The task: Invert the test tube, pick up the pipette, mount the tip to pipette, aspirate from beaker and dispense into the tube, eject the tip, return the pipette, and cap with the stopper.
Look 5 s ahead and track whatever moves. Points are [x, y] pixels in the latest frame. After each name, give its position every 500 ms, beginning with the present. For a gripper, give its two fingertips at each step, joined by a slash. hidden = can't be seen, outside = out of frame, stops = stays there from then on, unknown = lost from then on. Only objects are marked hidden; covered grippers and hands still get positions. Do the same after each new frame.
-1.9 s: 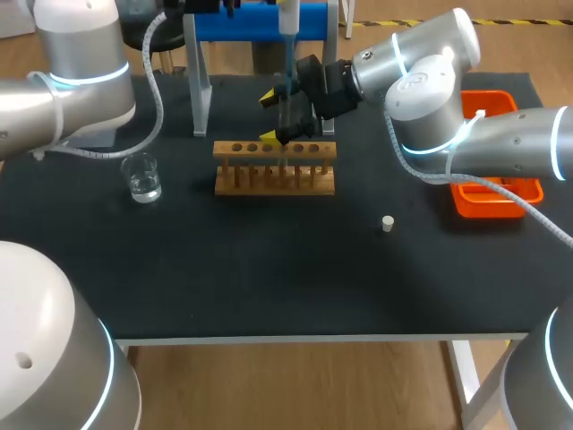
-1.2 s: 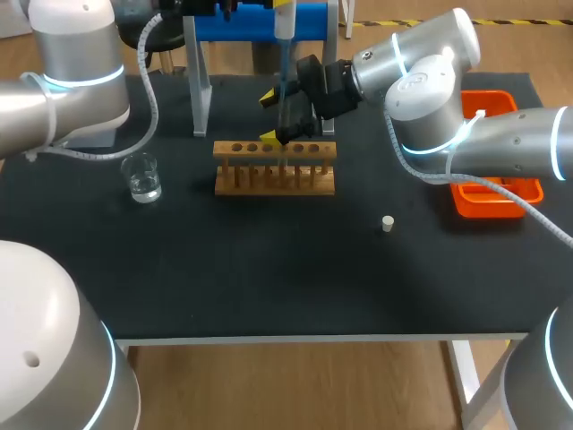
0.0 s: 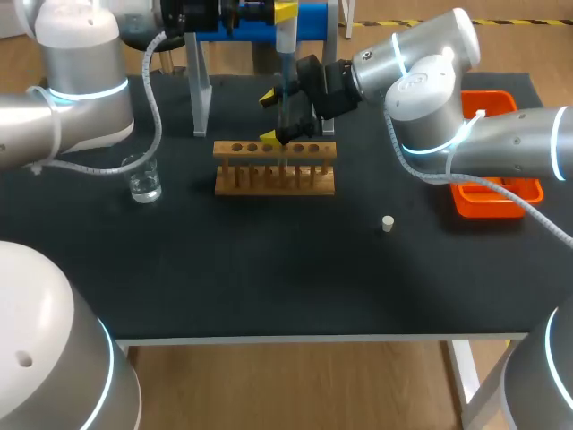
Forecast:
white and blue pipette: [286, 30] [285, 32] [284, 33] [284, 34] [284, 36] [285, 39] [285, 42] stops
robot's left gripper: outside/[298, 4] outside/[296, 4] outside/[295, 6] outside/[295, 8] [295, 2]/[296, 11] [296, 5]/[297, 14] [295, 9]/[296, 18] stops
robot's right gripper: [259, 140]/[258, 108] [259, 141]/[258, 109] [260, 141]/[259, 109] [261, 142]/[259, 110] [260, 142]/[259, 110] [260, 142]/[259, 110] [260, 142]/[259, 110] [260, 142]/[259, 110] [260, 142]/[259, 110] [266, 139]/[266, 107] [289, 131]/[288, 100]

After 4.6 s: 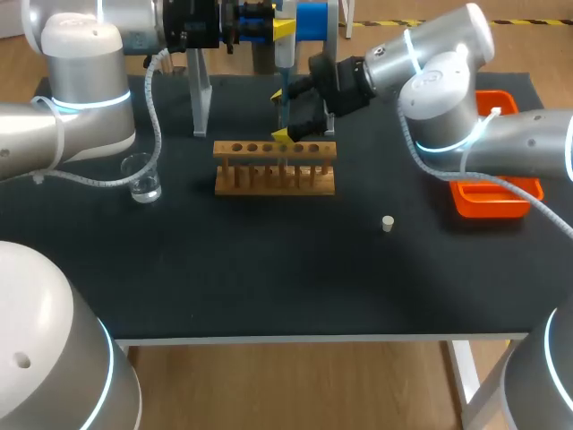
robot's right gripper: [271, 138]/[269, 106] [296, 126]/[295, 95] [322, 103]/[322, 69] [345, 68]/[347, 34] [349, 43]/[352, 7] [340, 4]/outside outside outside outside outside outside

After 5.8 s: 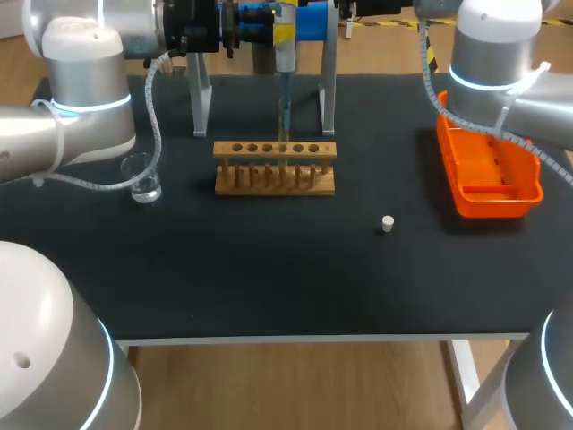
robot's right gripper: outside outside [336, 2]/outside [349, 83]/[345, 44] [314, 118]/[309, 83] [292, 128]/[288, 95] [279, 136]/[277, 103] [269, 140]/[270, 108] [265, 143]/[267, 111] stops

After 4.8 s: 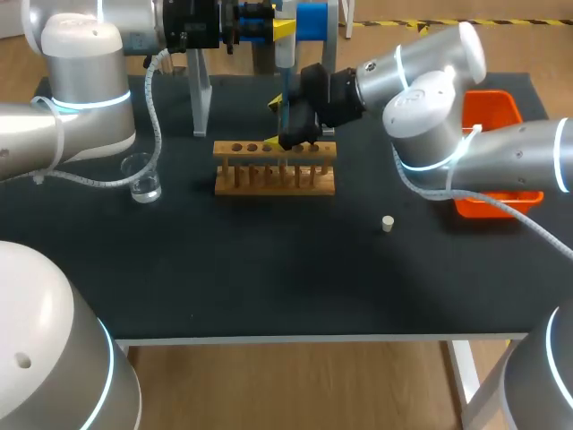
white and blue pipette: [285, 45] [285, 41] [286, 38] [287, 34] [288, 30] [291, 24] [295, 17] [292, 14] [262, 30] [253, 88] [273, 107]
robot's left gripper: [295, 13]/[296, 21] [295, 12]/[296, 21] [297, 8]/[298, 17] outside/[300, 9] outside/[302, 6] outside outside outside outside/[279, 1] [264, 56]/[266, 67] [283, 78]/[285, 90]

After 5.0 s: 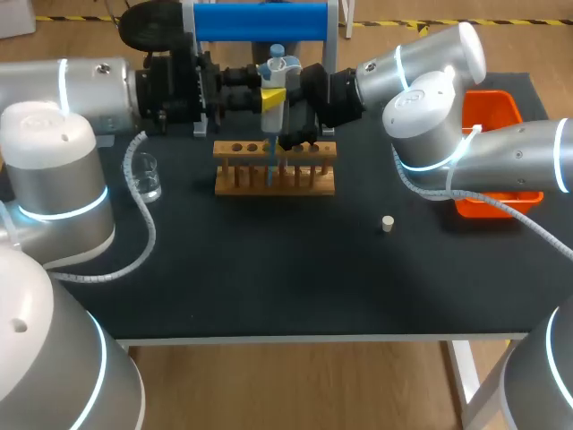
white and blue pipette: [273, 107] [285, 108] stops
robot's left gripper: [283, 78]/[285, 90] [297, 80]/[299, 91] stops
robot's right gripper: [264, 144]/[267, 112] [264, 144]/[267, 112] [264, 144]/[267, 112] [289, 144]/[290, 111] [315, 132]/[314, 95] [340, 132]/[336, 93] [328, 133]/[325, 95] [310, 131]/[307, 93] [290, 121]/[288, 94] [278, 119]/[277, 96] [271, 118]/[271, 96]

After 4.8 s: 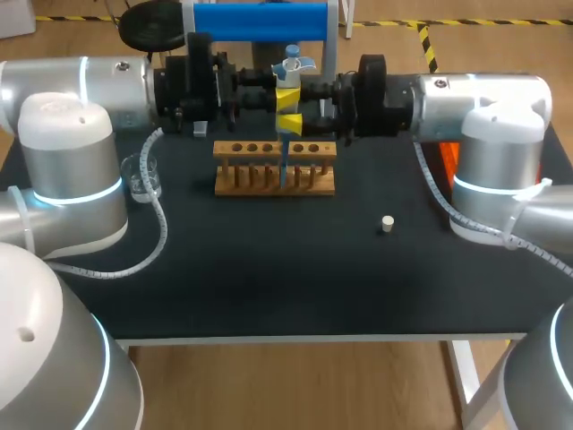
white and blue pipette: [287, 108] [287, 108] [287, 108] [302, 104] [336, 90] [380, 71] [419, 60] [425, 58] [458, 51] [489, 54] [521, 57]
robot's left gripper: [298, 79]/[300, 90] [297, 79]/[300, 90] [298, 79]/[300, 90] [296, 70]/[302, 99] [295, 65]/[303, 105] stops
robot's right gripper: [274, 118]/[273, 96] [269, 116]/[270, 99] [269, 112]/[269, 101] [278, 112]/[277, 100] [316, 97]/[314, 86] [371, 72]/[368, 61] [407, 63]/[403, 53] [407, 63]/[402, 53] [452, 51]/[448, 41] [499, 46]/[494, 36] [519, 54]/[514, 45]

